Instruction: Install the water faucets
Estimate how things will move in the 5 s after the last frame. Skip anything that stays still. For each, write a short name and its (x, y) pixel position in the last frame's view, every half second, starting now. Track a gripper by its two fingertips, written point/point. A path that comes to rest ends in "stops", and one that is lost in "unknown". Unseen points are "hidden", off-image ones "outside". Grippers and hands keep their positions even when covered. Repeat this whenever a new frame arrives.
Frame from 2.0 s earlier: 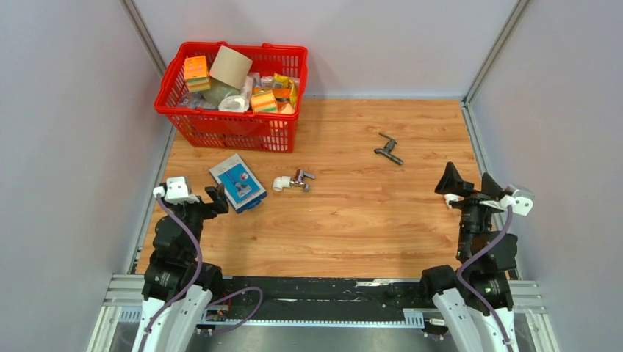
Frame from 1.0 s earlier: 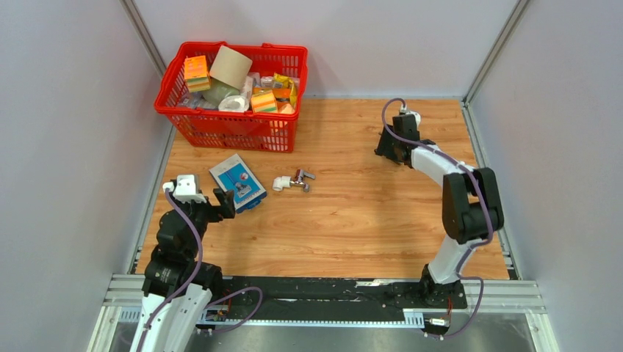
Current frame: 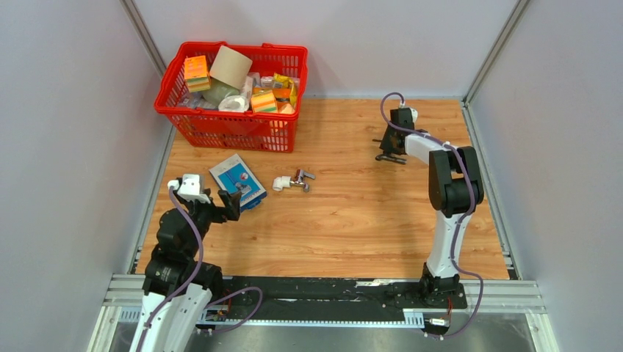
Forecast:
dark metal faucet: (389, 153) (349, 163) (311, 182) (308, 184) (308, 184) (308, 185) (304, 185) (302, 188) (302, 199) (302, 202) (300, 198)
robot's left gripper: (211, 189)/(239, 191) (236, 186)/(259, 189) (268, 176)/(282, 177) (294, 178)/(303, 180) (300, 177)/(303, 177) (302, 179)/(304, 179) (293, 180)/(293, 180) (289, 185)/(289, 185) (289, 195)/(289, 195) (290, 197)/(290, 197) (282, 181)/(290, 202)
robot's right gripper: (384, 147)/(390, 149) (343, 156)/(350, 156) (310, 174)/(317, 170) (306, 178)/(313, 174) (306, 181)/(313, 177) (306, 180)/(312, 176) (301, 188)/(322, 169) (315, 205)/(327, 177) (315, 218)/(318, 194) (315, 213)/(316, 210) (316, 209)/(316, 204)

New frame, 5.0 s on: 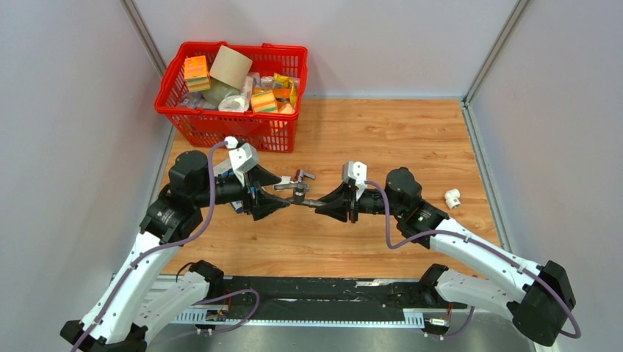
dark metal faucet: (300, 197) (298, 197) (297, 196) (298, 194) (298, 192) (298, 191) (298, 189) (297, 189) (292, 183) (282, 173) (249, 176)
robot's left gripper: (282, 181)/(290, 202) (296, 185)/(299, 206) (306, 189)/(306, 205) (309, 193)/(308, 205) (309, 196)/(308, 209) (310, 197)/(309, 207) (310, 197)/(310, 203) (310, 196)/(310, 202) (310, 196)/(310, 201) (291, 180)/(294, 184) (254, 178)/(260, 181)
robot's right gripper: (316, 209)/(316, 204) (313, 209)/(313, 205) (313, 209)/(313, 204) (312, 207)/(313, 203) (312, 205)/(313, 200) (312, 205)/(312, 200) (311, 204)/(311, 199) (310, 204)/(310, 199) (309, 204)/(310, 198) (318, 182)/(340, 165) (410, 161)/(436, 172)

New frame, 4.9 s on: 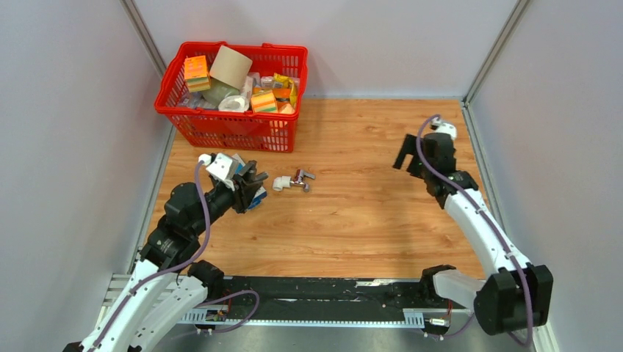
white plastic elbow fitting: hidden (453, 198) (444, 195) (425, 195) (422, 195) (420, 195) (422, 193) (420, 193) (414, 202) stops
robot's left gripper: (256, 178)/(262, 181) (244, 180)/(250, 182) (243, 179)/(249, 182) (243, 180)/(249, 182) (243, 180)/(250, 182) stops
robot's right gripper: (396, 159)/(424, 167) (446, 186)/(462, 202) (436, 188)/(450, 201) (407, 191)/(427, 205) (406, 189)/(426, 200) (404, 192)/(423, 202) (421, 174)/(441, 186) (412, 185)/(431, 195) (405, 187)/(427, 199) (401, 193)/(420, 203) (396, 202)/(413, 210)

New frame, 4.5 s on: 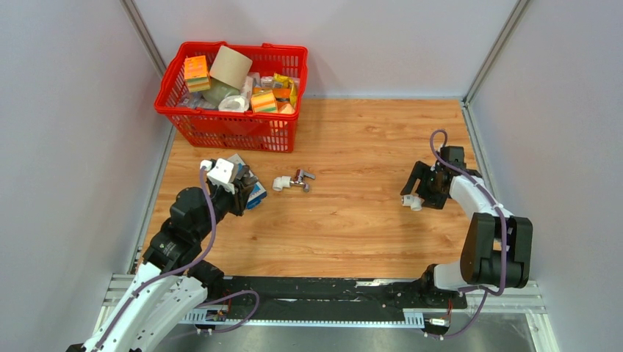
dark metal faucet: (244, 180) (245, 180) (245, 180) (245, 180) (246, 179) (249, 180) (250, 180) (250, 180) (252, 181) (255, 182) (259, 181)
white plastic elbow fitting: (412, 201) (410, 202) (409, 203) (408, 203) (405, 198) (386, 195) hidden hidden hidden hidden hidden
robot's left gripper: (247, 182)/(253, 185) (247, 182)/(253, 185) (248, 182)/(254, 185) (248, 183)/(254, 185) (248, 182)/(253, 185) (251, 184)/(257, 187) (252, 184)/(257, 187) (252, 184)/(258, 187) (252, 184)/(258, 187) (253, 185)/(259, 187) (261, 186)/(266, 189)
robot's right gripper: (401, 193)/(421, 203) (396, 201)/(414, 210) (395, 205)/(412, 211) (398, 204)/(414, 208) (401, 197)/(412, 200) (366, 208)/(376, 206) (345, 217)/(365, 211) (346, 216)/(367, 213) (350, 214)/(367, 213) (350, 210)/(360, 209) (359, 211)/(368, 209)

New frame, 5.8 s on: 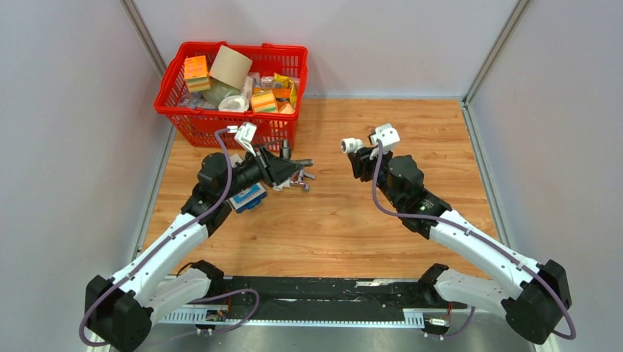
dark metal faucet: (288, 159) (295, 151) (303, 146) (309, 147) (312, 147) (313, 147) (312, 145) (307, 145) (303, 149) (301, 162) (303, 180)
white plastic elbow fitting: (351, 146) (353, 145) (350, 146) (354, 146) (354, 148) (354, 149) (352, 146) (346, 144) (337, 146) (330, 155) (325, 167)
robot's left gripper: (299, 164)/(302, 165) (311, 147)/(312, 146) (319, 151)/(320, 149) (326, 152)/(326, 150) (330, 153)/(331, 150) (332, 153)/(332, 150) (330, 150)/(331, 148) (326, 149)/(328, 149) (317, 150)/(321, 153) (311, 161)/(315, 167) (313, 172)/(317, 178)
robot's right gripper: (350, 154)/(360, 150) (346, 152)/(357, 146) (344, 148)/(356, 143) (349, 147)/(361, 143) (347, 151)/(360, 146) (348, 151)/(360, 147) (345, 148)/(357, 143) (340, 150)/(352, 145) (331, 154)/(342, 148) (323, 166)/(333, 160) (321, 179)/(330, 172)

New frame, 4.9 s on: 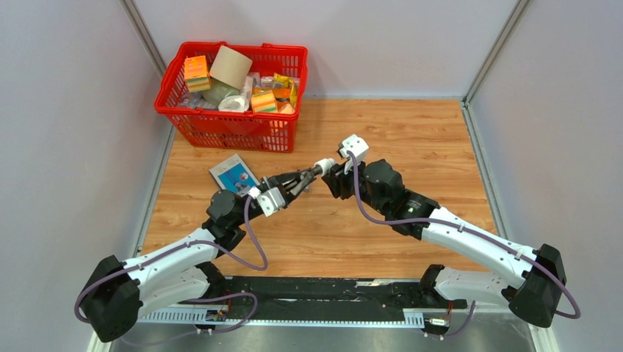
dark metal faucet: (303, 179) (300, 187) (288, 182) (277, 175) (280, 173) (278, 171) (277, 170) (271, 167) stops
white plastic elbow fitting: (325, 166) (323, 171) (311, 182) (300, 192) (306, 194) (307, 193) (307, 192) (306, 184) (304, 184) (300, 187) (298, 187)
robot's left gripper: (313, 171)/(316, 177) (310, 178)/(314, 184) (294, 170)/(298, 173) (286, 176)/(289, 178) (289, 174)/(291, 173) (288, 174)/(289, 172) (290, 175)/(291, 173) (286, 167)/(286, 167) stops
robot's right gripper: (321, 178)/(330, 171) (321, 183)/(328, 178) (311, 192)/(328, 173) (314, 203)/(331, 176) (310, 220)/(322, 187) (305, 213)/(318, 183) (301, 205)/(308, 188) (302, 191)/(306, 180) (299, 191)/(303, 180) stops

